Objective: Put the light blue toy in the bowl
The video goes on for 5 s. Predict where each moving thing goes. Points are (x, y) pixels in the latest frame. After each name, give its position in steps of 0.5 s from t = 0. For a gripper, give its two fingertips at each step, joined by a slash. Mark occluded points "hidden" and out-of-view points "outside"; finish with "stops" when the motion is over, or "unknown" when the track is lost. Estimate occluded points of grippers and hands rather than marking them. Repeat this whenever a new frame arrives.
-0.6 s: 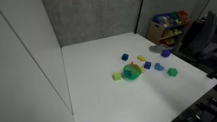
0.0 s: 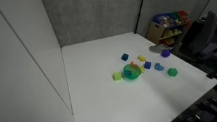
gripper: outside outside outside (212, 38)/(203, 44) (195, 43)/(185, 46) (183, 46)/(173, 47) (176, 52)/(166, 52) (174, 56)/(164, 56) (174, 59)/(164, 59) (170, 64)/(161, 64) (166, 65)/(157, 66)

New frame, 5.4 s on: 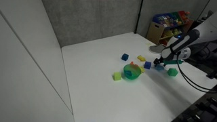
light blue toy: (159, 67) (159, 67) (159, 64) (156, 60) (149, 59) (143, 61) (138, 66) (133, 70) stops
gripper: (164, 66)/(155, 66) (162, 67)/(155, 68) (159, 66)/(156, 66) (155, 61)/(155, 61) (146, 59)/(146, 59) (139, 62)/(138, 63) (140, 65)/(134, 66) (144, 61)/(136, 63) (157, 55)/(148, 57) (179, 53)/(170, 55) (201, 52)/(192, 54)

